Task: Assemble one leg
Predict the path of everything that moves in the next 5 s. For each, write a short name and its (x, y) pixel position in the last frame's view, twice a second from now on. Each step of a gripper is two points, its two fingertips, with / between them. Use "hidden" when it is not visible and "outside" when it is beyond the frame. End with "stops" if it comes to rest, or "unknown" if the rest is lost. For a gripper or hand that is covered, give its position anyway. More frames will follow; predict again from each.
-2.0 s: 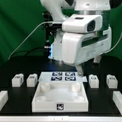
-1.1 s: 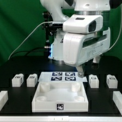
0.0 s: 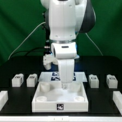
white square tabletop: (60, 97) (61, 97) (62, 98) (62, 99) (68, 100) (87, 105) (92, 106) stops
gripper: (65, 89)/(62, 81) (63, 92)/(62, 84) (63, 89)/(62, 87) (62, 88)/(62, 87) (65, 88)/(65, 88) (90, 95)/(89, 94) (90, 95)/(90, 95) (91, 100)/(88, 91) (91, 100)/(88, 91) (93, 93)/(93, 84) (102, 84)/(112, 77)

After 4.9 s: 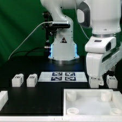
white table leg with tags: (112, 81) (112, 81) (112, 81) (112, 81) (112, 81) (113, 81) (114, 81) (115, 81) (112, 77) (110, 67) (103, 60)
gripper: (103, 84)/(111, 77) (104, 81)/(121, 76) (109, 76)/outside (106, 76)/outside (107, 79)/outside (106, 80)/outside (111, 80)/(118, 79) (111, 80)/(118, 79) (108, 75)/(115, 74) (105, 67)/(113, 65) (97, 59)/(106, 57)

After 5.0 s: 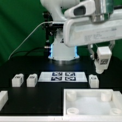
white table leg with tags: (103, 60) (105, 55) (114, 69) (116, 78) (117, 85) (117, 93) (117, 98) (116, 99) stops
gripper: (97, 59)/(106, 57) (98, 55)/(108, 53) (108, 69)/(119, 67) (111, 84)/outside (109, 91)/(120, 89) (110, 92)/(121, 90) (110, 95)/(120, 93) (110, 97)/(120, 96) (104, 98)/outside (103, 98)/outside (105, 89)/outside

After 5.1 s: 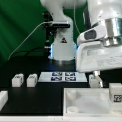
gripper: (106, 87)/outside (103, 92)/outside (103, 94)/outside (109, 93)/(121, 92) (112, 93)/(120, 96) (114, 92)/(118, 96) (111, 91)/outside (108, 94)/outside (106, 97)/outside (109, 96)/(121, 97) (113, 94)/(117, 99)

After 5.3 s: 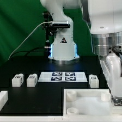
gripper: (113, 94)/(116, 99) (114, 91)/outside (105, 94)/outside (109, 96)/outside (112, 94)/outside (115, 94)/(116, 99) (115, 92)/(117, 103) (114, 92)/outside (104, 95)/outside (112, 95)/outside (114, 95)/outside

